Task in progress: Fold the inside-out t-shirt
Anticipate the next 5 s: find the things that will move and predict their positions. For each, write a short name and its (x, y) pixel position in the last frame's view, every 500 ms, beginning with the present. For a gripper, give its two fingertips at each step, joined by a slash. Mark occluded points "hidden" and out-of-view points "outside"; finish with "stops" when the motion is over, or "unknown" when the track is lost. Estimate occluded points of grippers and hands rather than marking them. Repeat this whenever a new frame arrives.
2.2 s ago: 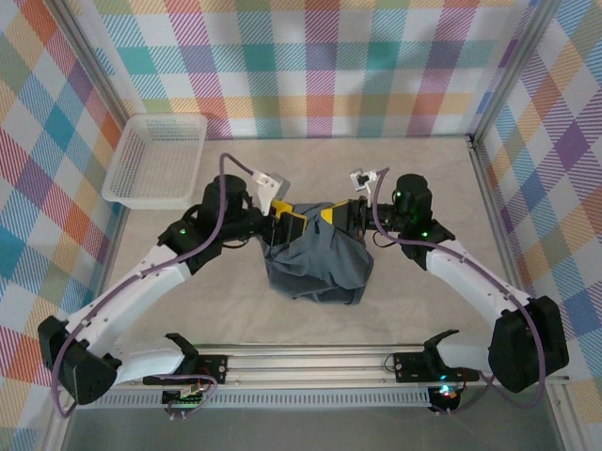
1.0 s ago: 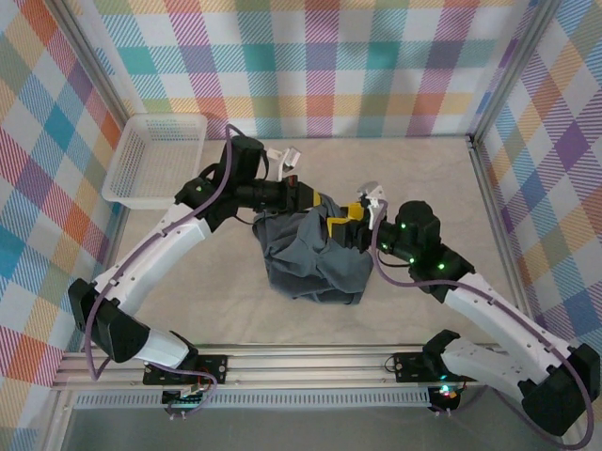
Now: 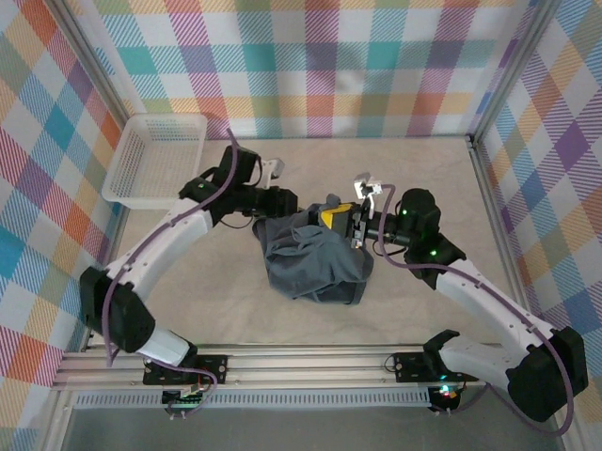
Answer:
robot's left gripper: (288, 207)/(298, 207) (301, 218)/(314, 219) (286, 218)/(287, 218) (284, 246)/(285, 246) (279, 233)/(279, 233) (260, 230)/(261, 230) (297, 239)/(306, 243) (317, 227)/(326, 236) (321, 241)/(321, 241) (316, 221)/(325, 229) (322, 248)/(333, 257)
robot's right gripper: (324, 214)/(324, 213) (321, 219)/(321, 219) (344, 264)/(347, 262) (318, 252)/(328, 249) (297, 266)/(308, 266) (319, 244)/(320, 244) (342, 233)/(343, 232) (341, 232)/(341, 232) (351, 222)/(351, 222) stops

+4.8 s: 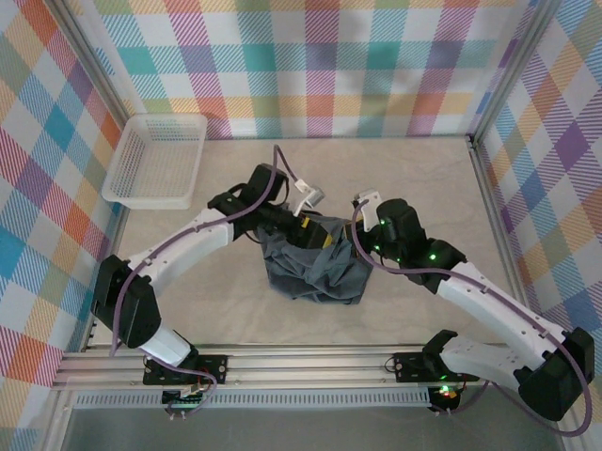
dark blue-grey t-shirt: (313, 256) (313, 256) (311, 249) (312, 255) (292, 264) (293, 264) (293, 263) (302, 254) (301, 257) (301, 260) (320, 253)
robot's left gripper: (322, 235)/(331, 242) (328, 249)/(328, 249) (289, 186)/(290, 186) (257, 200)/(257, 200) (200, 207)/(217, 206) (306, 223)/(326, 228) (291, 209)/(292, 209) (235, 244)/(248, 243) (262, 231)/(282, 230) (274, 254)/(275, 254) (262, 232)/(262, 232)
robot's right gripper: (348, 224)/(348, 224) (347, 222)/(348, 222) (342, 226)/(344, 225) (331, 234)/(331, 233) (332, 228)/(343, 227) (344, 231)/(361, 237) (351, 228)/(352, 228) (354, 252)/(355, 252) (336, 232)/(348, 234) (324, 233)/(324, 233) (364, 202)/(364, 202)

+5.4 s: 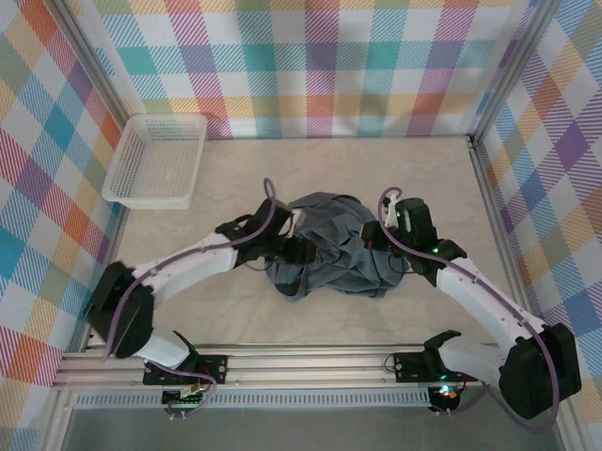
robot's left gripper: (298, 254)/(314, 255) (317, 250)/(320, 251) (293, 270)/(293, 270) (300, 273)/(301, 273) (290, 266)/(290, 266) (282, 254)/(301, 265) (312, 237)/(343, 245) (334, 232)/(336, 232) (330, 242)/(332, 242) (296, 227)/(298, 227) (273, 232)/(293, 237)
robot's right gripper: (363, 230)/(363, 230) (384, 216)/(384, 216) (392, 269)/(404, 274) (316, 264)/(332, 252) (328, 240)/(328, 240) (337, 215)/(337, 215) (337, 212)/(337, 212) (361, 211)/(366, 211) (348, 239)/(372, 237) (335, 223)/(335, 223) (332, 222)/(332, 222)

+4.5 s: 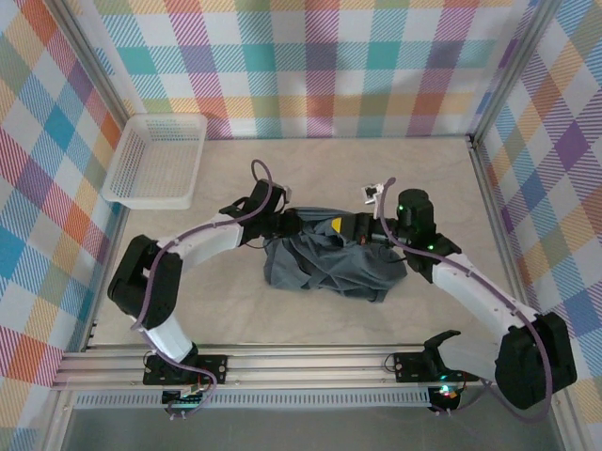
dark blue-grey t-shirt: (335, 256) (333, 255) (334, 255) (333, 255) (332, 257) (332, 260) (326, 266) (317, 274) (315, 274) (319, 269) (327, 264)
robot's left gripper: (295, 227)/(298, 227) (273, 232)/(293, 237) (313, 230)/(326, 237) (326, 223)/(326, 223) (316, 207)/(316, 207) (312, 231)/(324, 230) (321, 246)/(321, 246) (298, 264)/(299, 264) (300, 248)/(300, 248) (295, 239)/(297, 239) (276, 247)/(289, 249)
robot's right gripper: (335, 223)/(335, 223) (332, 222)/(332, 222) (331, 217)/(331, 217) (344, 211)/(344, 211) (360, 217)/(372, 217) (348, 224)/(363, 226) (345, 218)/(345, 218) (342, 207)/(348, 209) (318, 251)/(327, 251) (338, 213)/(338, 213) (340, 202)/(340, 203)

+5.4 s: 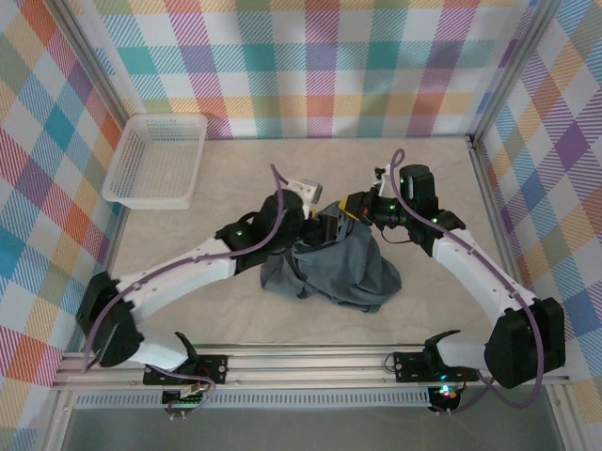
robot's left gripper: (314, 213)/(334, 220) (329, 209)/(330, 209) (326, 212)/(327, 212) (322, 213)/(323, 213) (299, 210)/(305, 209) (292, 230)/(299, 235) (301, 215)/(316, 229) (302, 214)/(303, 214) (308, 221)/(308, 222) stops
robot's right gripper: (340, 206)/(340, 206) (351, 197)/(355, 198) (353, 221)/(368, 220) (332, 227)/(341, 222) (325, 218)/(325, 218) (324, 215)/(324, 215) (324, 218)/(324, 218) (334, 209)/(334, 209) (354, 210)/(358, 212) (315, 235)/(331, 227) (307, 228)/(330, 210)

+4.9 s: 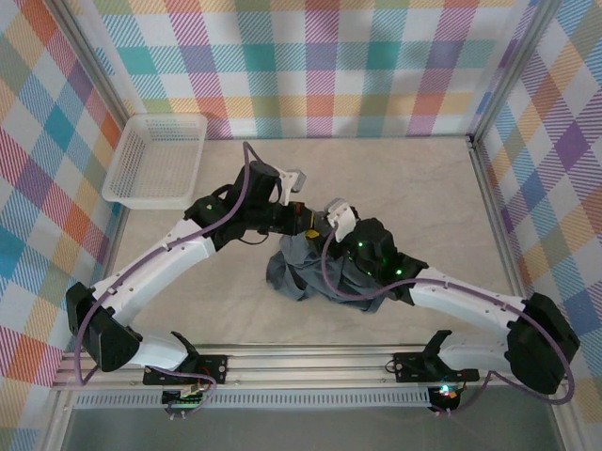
dark blue-grey t-shirt: (330, 262) (331, 262) (331, 263) (330, 263) (331, 262) (331, 261) (330, 256) (332, 263) (332, 266) (327, 262) (315, 251)
robot's left gripper: (311, 219)/(311, 219) (307, 215)/(307, 215) (306, 219)/(307, 219) (307, 218)/(307, 218) (307, 218)/(307, 218) (307, 219)/(307, 219) (308, 193)/(308, 193) (347, 226)/(359, 233) (280, 231)/(297, 228) (292, 219)/(293, 219) (288, 213)/(289, 213)
robot's right gripper: (309, 229)/(332, 212) (323, 215)/(345, 205) (349, 232)/(365, 231) (313, 239)/(333, 227) (322, 223)/(339, 215) (362, 238)/(376, 236) (369, 230)/(370, 230) (414, 223)/(438, 229) (380, 269)/(398, 272) (370, 277)/(385, 279) (357, 278)/(364, 277)

